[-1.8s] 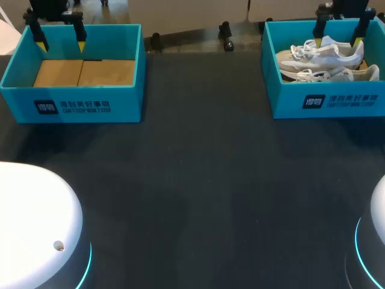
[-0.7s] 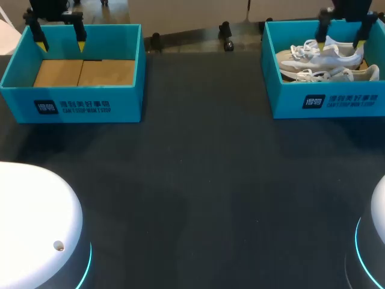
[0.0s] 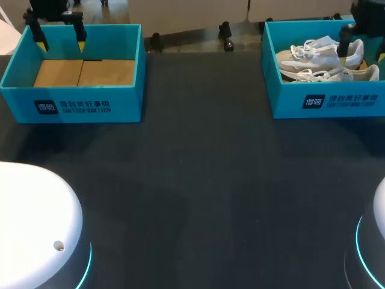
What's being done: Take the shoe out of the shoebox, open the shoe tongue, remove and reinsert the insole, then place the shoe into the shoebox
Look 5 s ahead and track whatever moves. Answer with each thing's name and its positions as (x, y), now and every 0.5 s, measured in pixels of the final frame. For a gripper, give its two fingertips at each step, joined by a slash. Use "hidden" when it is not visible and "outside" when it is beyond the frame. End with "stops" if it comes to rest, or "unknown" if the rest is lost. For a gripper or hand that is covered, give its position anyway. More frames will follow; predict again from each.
white sneaker: (330, 82) (330, 82) (330, 82) (330, 82) (330, 82) (330, 82) (330, 82) (330, 82) (330, 82) (333, 79) (338, 70)
robot's right gripper: (344, 64)/(375, 61) (352, 69)/(382, 65) (359, 71)/outside (362, 73)/outside (364, 77)/outside (364, 81)/(384, 79) (363, 85)/(383, 83) (362, 89)/(383, 87) (368, 89)/(375, 88) (373, 84)/(379, 84) (381, 76)/outside

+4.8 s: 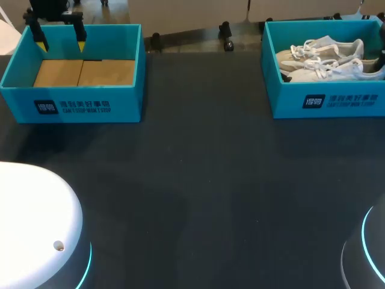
white sneaker: (336, 76) (340, 61) (345, 46) (343, 27) (325, 22) (318, 25) (299, 33) (268, 57) (238, 99) (239, 99) (212, 131)
robot's right gripper: (378, 79)/(384, 79) (384, 65)/outside outside outside (382, 21)/outside (377, 25)/outside (358, 33)/(366, 33) (329, 65)/(336, 65) (298, 103)/(306, 104) (300, 103)/(307, 104) (274, 130)/(281, 130)

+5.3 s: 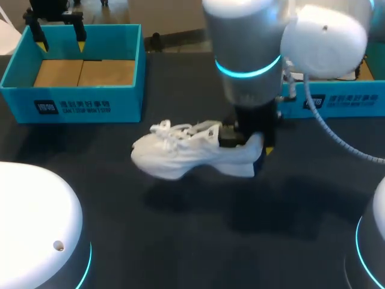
white sneaker: (197, 151) (196, 176) (197, 196) stops
robot's right gripper: (258, 153)/(265, 153) (254, 179)/(261, 179) (254, 197)/(260, 197) (252, 199)/(258, 200) (253, 198)/(259, 198) (251, 200)/(257, 200) (242, 196)/(265, 197) (232, 183)/(268, 183) (241, 177)/(275, 171) (247, 174)/(276, 168) (272, 168)/(291, 156)

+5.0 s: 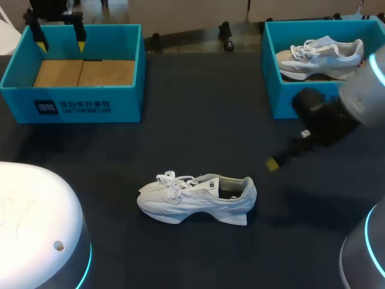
robot's right gripper: (272, 168)/(291, 156) (289, 178)/(289, 159) (292, 191)/(287, 162) (302, 207)/(300, 176) (303, 212)/(302, 181) (307, 217)/(304, 187) (302, 216)/(300, 187) (283, 218)/(285, 189) (270, 219)/(274, 191) (257, 219)/(261, 191) (248, 216)/(252, 189)

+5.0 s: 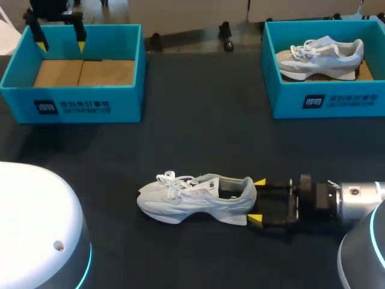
robot's left gripper: (49, 50)/(80, 49) (49, 50)/(80, 49) (49, 50)/(80, 49) (49, 50)/(80, 49) (49, 50)/(80, 49) (49, 50)/(80, 49) (49, 50)/(80, 49) (51, 53)/(83, 51) (72, 76)/(106, 76) (88, 101)/(124, 101) (99, 110)/(135, 108)
robot's right gripper: (248, 216)/(252, 189) (242, 217)/(245, 190) (237, 217)/(240, 190) (232, 216)/(235, 188) (229, 215)/(231, 190) (230, 214)/(230, 190) stops

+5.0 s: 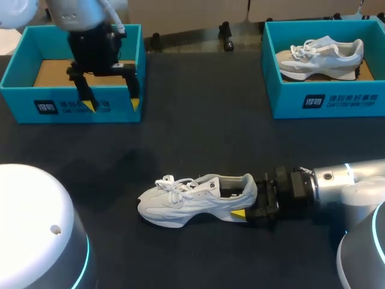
robot's left gripper: (99, 110)/(135, 108) (139, 151)/(176, 153) (161, 173)/(199, 175) (171, 172)/(209, 174) (189, 177)/(225, 178) (191, 181)/(224, 186) (187, 185)/(218, 192) (188, 185)/(215, 192) (193, 185)/(210, 189) (197, 184)/(202, 186) (186, 179)/(188, 180)

